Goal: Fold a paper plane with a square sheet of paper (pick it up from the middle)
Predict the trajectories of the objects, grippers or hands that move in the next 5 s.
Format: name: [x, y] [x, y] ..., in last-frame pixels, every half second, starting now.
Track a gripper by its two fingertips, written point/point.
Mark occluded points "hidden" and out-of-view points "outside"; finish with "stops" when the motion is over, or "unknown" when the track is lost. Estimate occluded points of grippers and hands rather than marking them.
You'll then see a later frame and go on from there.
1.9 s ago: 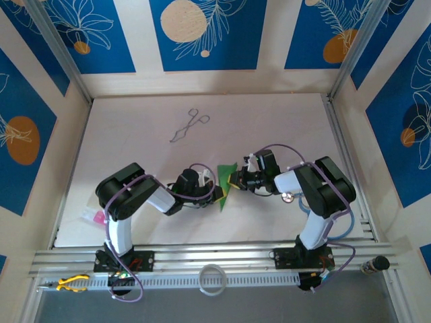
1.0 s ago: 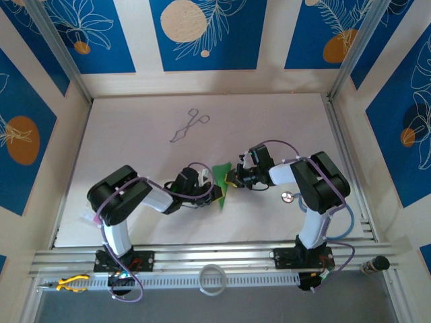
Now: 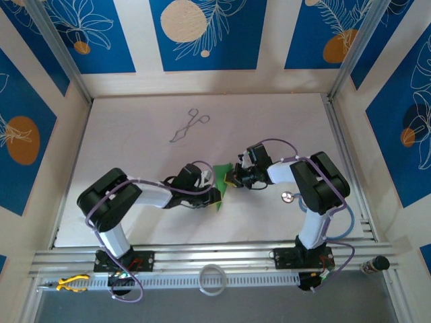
robot's left gripper: [220, 199]/[223, 198] [218, 201]/[221, 200] [218, 201]/[220, 200] [215, 202]/[219, 201] [215, 202]/[217, 202] [214, 204]/[216, 203] [222, 189]/[224, 189] [225, 191]/[226, 191] [221, 192]/[222, 192] [221, 194]/[221, 194] [222, 199]/[222, 199]

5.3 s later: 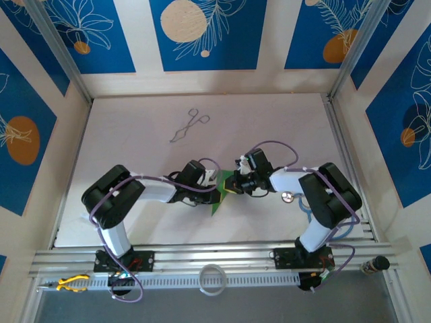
robot's left gripper: [222, 199]/[222, 199] [222, 199]/[222, 199] [222, 200]/[222, 200] [221, 200]/[222, 200] [221, 200]/[222, 200] [214, 200]/[219, 199] [210, 207]/[216, 206] [211, 207]/[215, 207] [212, 210]/[215, 210] stops
robot's right gripper: [227, 183]/[228, 183] [233, 178]/[234, 179] [243, 167]/[243, 168] [242, 160]/[243, 161] [228, 180]/[228, 180] [230, 184]/[230, 184] stops

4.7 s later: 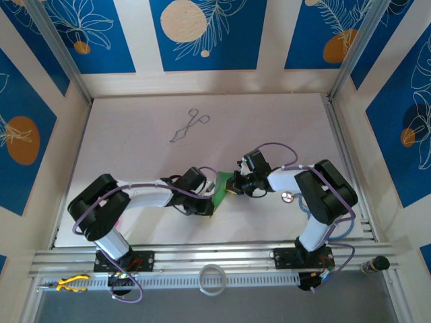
robot's left gripper: [212, 212]/[214, 212] [212, 212]/[214, 213] [212, 213]/[212, 213] [210, 215]/[210, 215] [209, 216]/[210, 216] [208, 207]/[211, 208] [226, 197]/[228, 197] [220, 206]/[221, 206] [211, 213]/[213, 213] [213, 201]/[214, 201] [220, 196]/[220, 196]

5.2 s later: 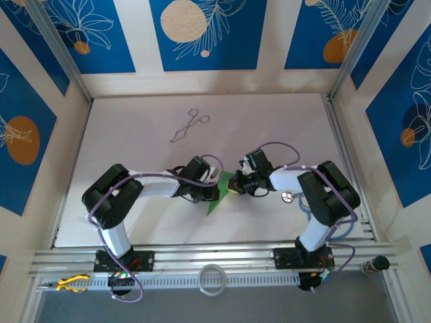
robot's left gripper: [219, 196]/[219, 196] [219, 197]/[220, 197] [220, 197]/[221, 197] [223, 196]/[225, 196] [212, 188]/[217, 187] [215, 194]/[220, 193] [215, 195]/[220, 195] [218, 195]/[222, 195] [215, 195]/[220, 195] [219, 196]/[223, 195] [214, 196]/[220, 196]
robot's right gripper: [232, 183]/[232, 183] [226, 183]/[226, 183] [243, 171]/[243, 171] [246, 168]/[247, 168] [241, 181]/[242, 182] [237, 186]/[239, 187] [236, 188]/[237, 189] [234, 189]/[235, 190] stops

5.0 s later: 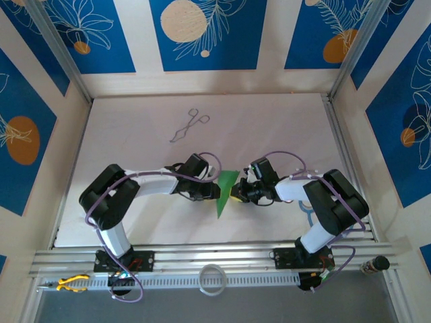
green folded paper plane: [226, 188] [225, 188] [225, 188] [225, 188] [219, 183] [208, 173] [202, 176] [200, 179] stops
robot's left gripper: [214, 196]/[220, 196] [216, 196]/[221, 196] [220, 195]/[224, 194] [222, 196]/[225, 196] [224, 197]/[225, 197] [207, 181]/[208, 181] [199, 185]/[200, 185] [195, 185]/[200, 186] stops

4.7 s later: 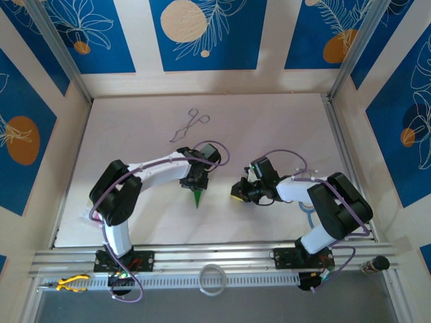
green folded paper plane: [197, 179] [197, 179] [201, 178] [204, 178] [206, 178] [207, 178] [211, 177] [212, 178] stops
robot's left gripper: [193, 184]/[198, 185] [193, 184]/[198, 185] [198, 183]/[202, 184] [203, 183]/[205, 183] [207, 183]/[207, 183] [207, 185]/[208, 185] [209, 183]/[209, 183] [211, 183]/[211, 183] [211, 184]/[214, 184] stops
robot's right gripper: [234, 189]/[236, 190] [234, 190]/[236, 191] [229, 186]/[231, 187] [229, 186]/[231, 187] [229, 186]/[231, 187] [224, 180]/[228, 183] [220, 175]/[225, 178] stops

